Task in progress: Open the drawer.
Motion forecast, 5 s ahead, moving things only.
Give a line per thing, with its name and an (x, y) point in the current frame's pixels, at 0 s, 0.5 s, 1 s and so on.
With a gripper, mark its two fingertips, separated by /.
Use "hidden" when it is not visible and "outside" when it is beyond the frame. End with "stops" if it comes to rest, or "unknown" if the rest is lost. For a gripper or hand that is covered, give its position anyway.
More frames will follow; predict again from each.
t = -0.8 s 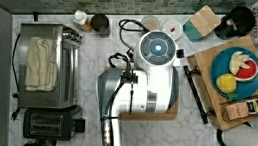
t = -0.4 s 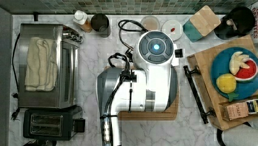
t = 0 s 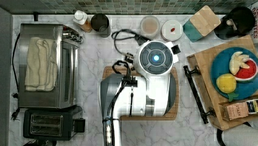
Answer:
wooden drawer with black handle: (225, 85) (225, 85) (225, 85) (225, 85) (225, 85) (225, 85) (225, 85) (225, 85) (225, 85) (224, 85) (219, 87)
gripper: (154, 70)/(135, 61) (161, 78)/(141, 80) (175, 78)/(156, 85) (191, 81)/(172, 87) (201, 80)/(183, 86) (207, 80)/(188, 86) (200, 89)/(183, 95) (202, 90)/(185, 95) (200, 92)/(184, 97) (198, 94)/(182, 98) (193, 96)/(178, 101)

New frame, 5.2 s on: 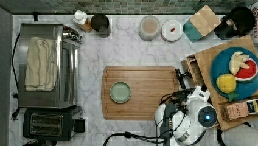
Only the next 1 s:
wooden drawer with black handle: (217, 88) (206, 91) (191, 96)
gripper: (191, 96)/(175, 100) (180, 100)/(164, 102) (163, 103)/(147, 107)

